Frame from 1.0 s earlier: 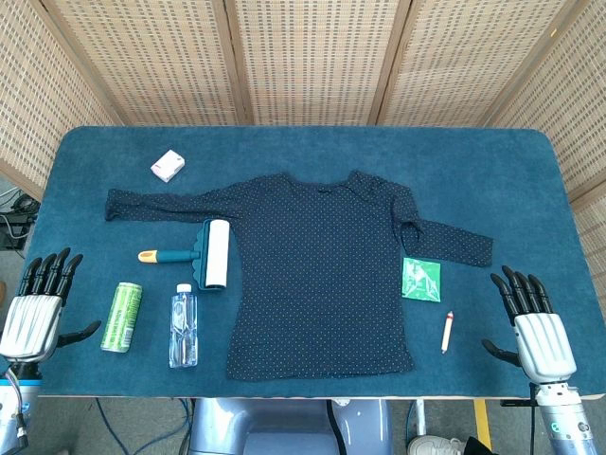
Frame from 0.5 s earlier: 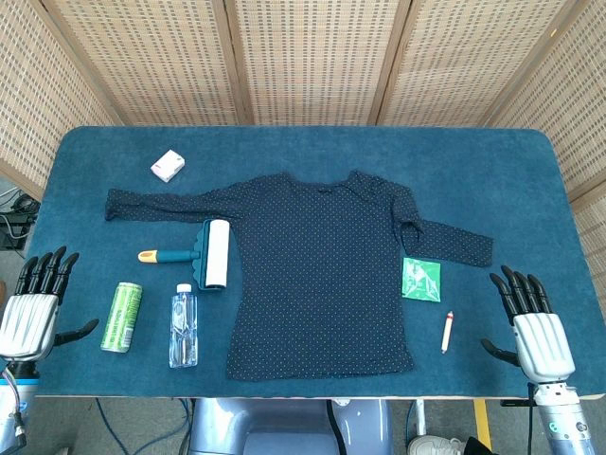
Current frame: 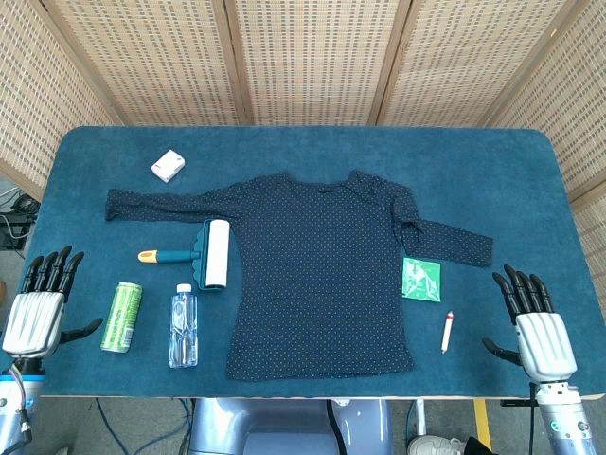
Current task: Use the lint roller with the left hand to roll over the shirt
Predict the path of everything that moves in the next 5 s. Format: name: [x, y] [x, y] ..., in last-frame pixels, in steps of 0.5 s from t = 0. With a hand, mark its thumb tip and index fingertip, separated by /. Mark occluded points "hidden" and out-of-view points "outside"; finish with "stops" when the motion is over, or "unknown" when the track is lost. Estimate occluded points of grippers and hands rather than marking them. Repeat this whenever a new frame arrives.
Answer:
teal lint roller: [197, 255] [197, 255] [197, 255] [197, 255] [197, 255] [197, 255] [201, 250] [211, 240] [224, 239] [238, 244] [251, 251]
left robot hand: [101, 319]/[82, 253] [117, 283]/[101, 215] [138, 258]/[133, 221] [158, 256]/[157, 228] [164, 261]/[163, 235] [169, 266]/[169, 243] [174, 266]/[174, 244] [182, 257]/[182, 238] [193, 252]/[196, 234] [208, 254]/[214, 238] [226, 257]/[232, 244]
right robot hand: [483, 339]/[494, 274] [487, 337]/[498, 271] [489, 334]/[501, 269] [492, 332]/[505, 267] stops

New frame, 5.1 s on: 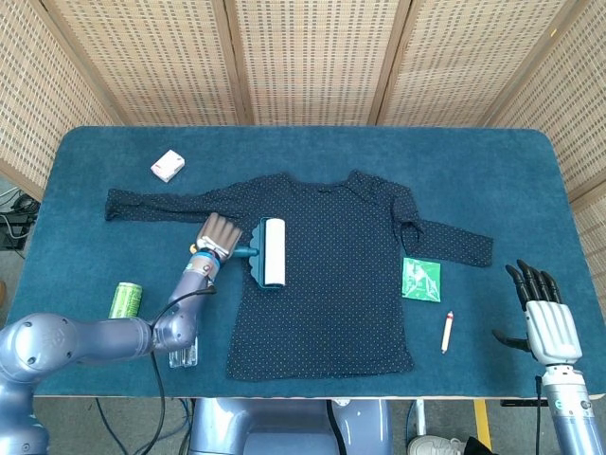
teal lint roller: [254, 252] [289, 256] [300, 261] [255, 256] [239, 253] [266, 257] [271, 257] [260, 254] [232, 240] [210, 246] [204, 248]
left robot hand: [230, 258]/[236, 246] [268, 264]/[275, 251] [281, 267]/[288, 254] [235, 262]/[242, 249] [218, 260]/[224, 246] [247, 264]/[253, 250] [253, 264]/[259, 250] [241, 262]/[247, 247] [205, 251]/[212, 235] [183, 257]/[189, 239] [177, 259]/[183, 201]
right robot hand: [493, 331]/[507, 265] [492, 331]/[507, 265] [492, 331]/[507, 265] [488, 333]/[500, 268] [486, 335]/[497, 269] [487, 334]/[499, 268] [486, 335]/[497, 269] [484, 337]/[493, 271] [477, 339]/[486, 274] stops

